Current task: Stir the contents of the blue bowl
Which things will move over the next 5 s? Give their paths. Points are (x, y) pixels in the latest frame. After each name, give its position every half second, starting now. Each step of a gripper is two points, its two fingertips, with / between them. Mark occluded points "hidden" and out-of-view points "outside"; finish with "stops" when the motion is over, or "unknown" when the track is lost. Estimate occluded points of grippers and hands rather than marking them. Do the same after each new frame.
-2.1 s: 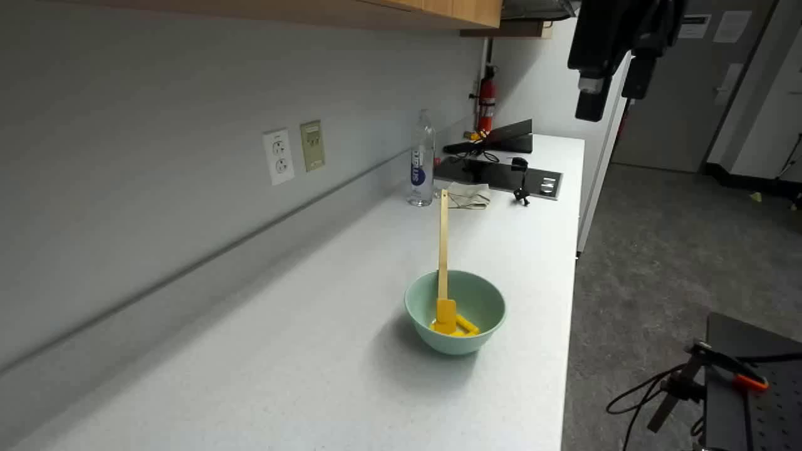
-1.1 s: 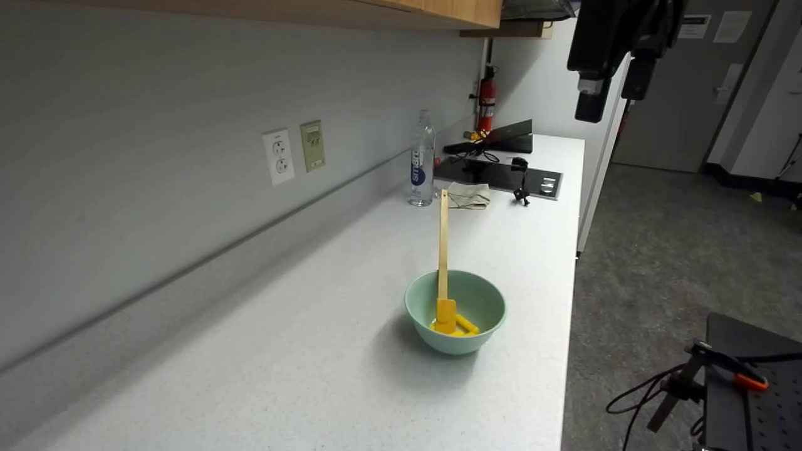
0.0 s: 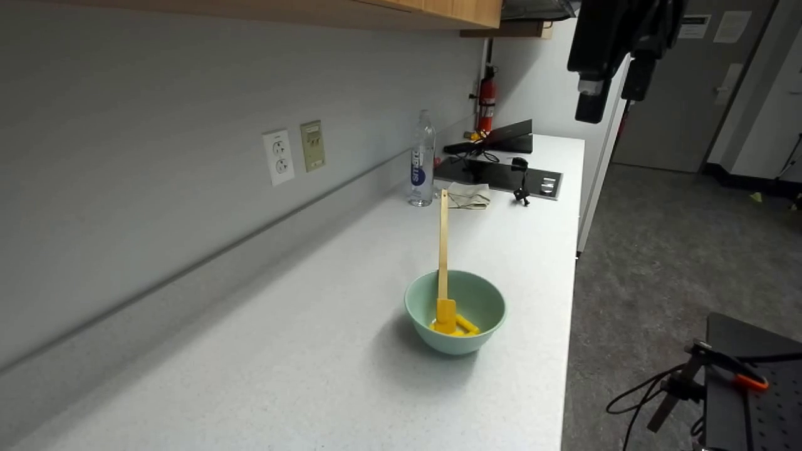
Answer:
gripper: (629, 97)/(586, 118) (630, 100)/(587, 120) (630, 100)/(587, 121) (613, 125)/(563, 146) (563, 157)/(510, 175) (559, 155)/(505, 172) (526, 199)/(473, 206) (511, 210)/(462, 214) (510, 211)/(462, 214) (492, 214)/(447, 212) (488, 214)/(444, 211)

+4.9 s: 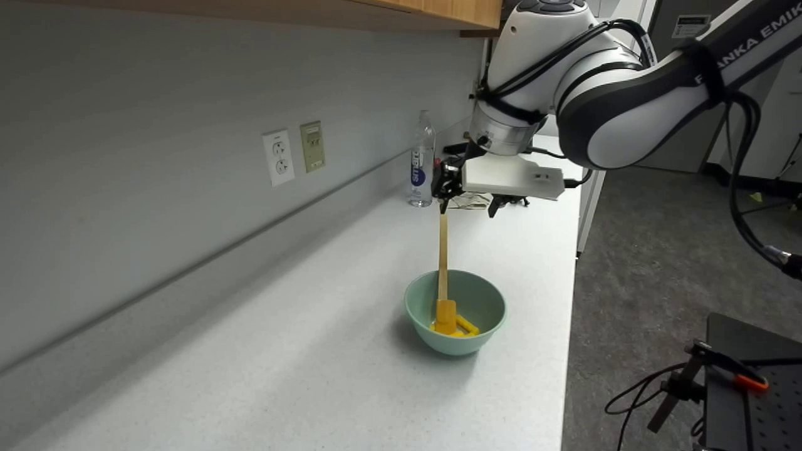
yellow spatula with wooden handle: (444, 271) (444, 271) (439, 270) (433, 270) (429, 268) (429, 262) (438, 256) (452, 270) (457, 275) (454, 271) (445, 269)
yellow toy fries: (457, 327) (457, 327) (456, 327) (454, 327) (452, 327) (451, 327) (452, 326) (449, 331) (446, 334) stops
gripper: (488, 214)/(444, 210) (481, 215)/(438, 210) (460, 215)/(419, 207) (445, 215)/(424, 211) (434, 209)/(431, 208) (432, 202)/(428, 201) (447, 192)/(443, 191) (457, 213)/(453, 213) (462, 236)/(457, 236) (462, 227)/(457, 227) (448, 217)/(444, 216)

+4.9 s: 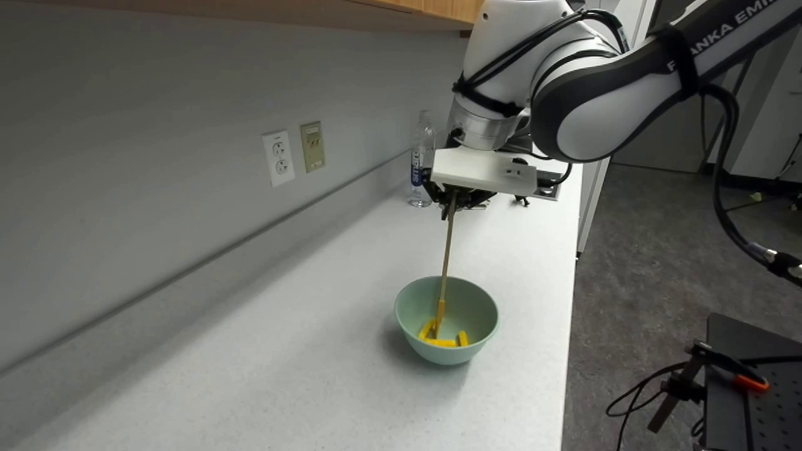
yellow spatula with wooden handle: (445, 268) (443, 277) (457, 279) (453, 277) (441, 277) (445, 286) (458, 285) (443, 276) (439, 277) (453, 282) (463, 287)
gripper: (449, 217)/(444, 216) (449, 232)/(444, 231) (461, 229)/(457, 229) (454, 213)/(450, 213) (448, 222)/(444, 220) (455, 242)/(450, 241) (463, 230)/(459, 230) (448, 214)/(444, 213) (446, 223)/(442, 221) (464, 243)/(459, 243) (469, 225)/(465, 225)

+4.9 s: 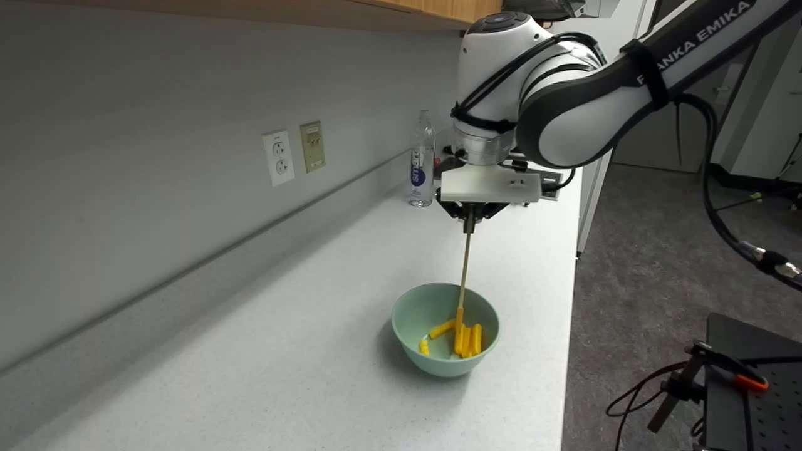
yellow spatula with wooden handle: (462, 286) (464, 290) (465, 295) (466, 299) (466, 298) (449, 290) (441, 288) (448, 288) (457, 287) (445, 278) (440, 283)
blue-green bowl: (445, 330) (448, 332) (452, 335) (455, 338) stops
gripper: (471, 230)/(466, 230) (453, 218)/(449, 217) (446, 231)/(442, 230) (475, 257)/(470, 258) (476, 241)/(471, 242) (448, 228)/(444, 227) (441, 228)/(437, 227) (456, 241)/(452, 240) (459, 226)/(455, 226) (438, 208)/(434, 207) (434, 218)/(430, 217)

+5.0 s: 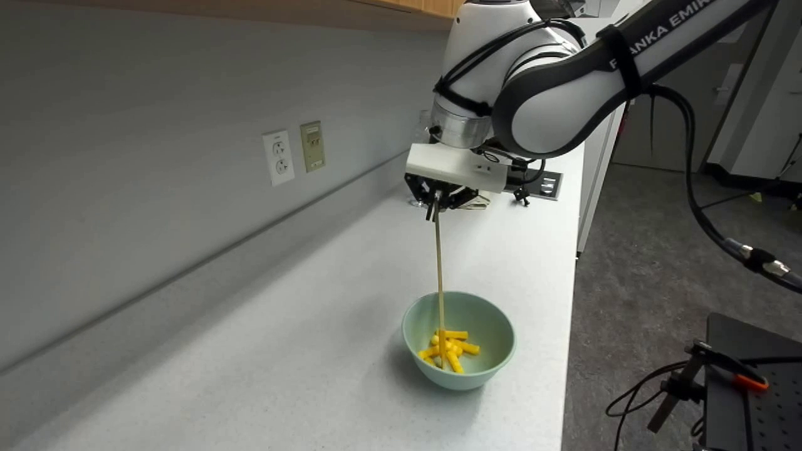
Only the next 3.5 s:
yellow spatula with wooden handle: (440, 283) (449, 301) (457, 316) stops
yellow toy fries: (449, 351) (449, 360) (449, 368) stops
gripper: (434, 218)/(430, 217) (449, 239)/(445, 239) (467, 237)/(446, 236) (489, 213)/(442, 214) (496, 184)/(445, 186) (508, 159)/(457, 161) (520, 130)/(466, 125) (519, 135)/(466, 131)

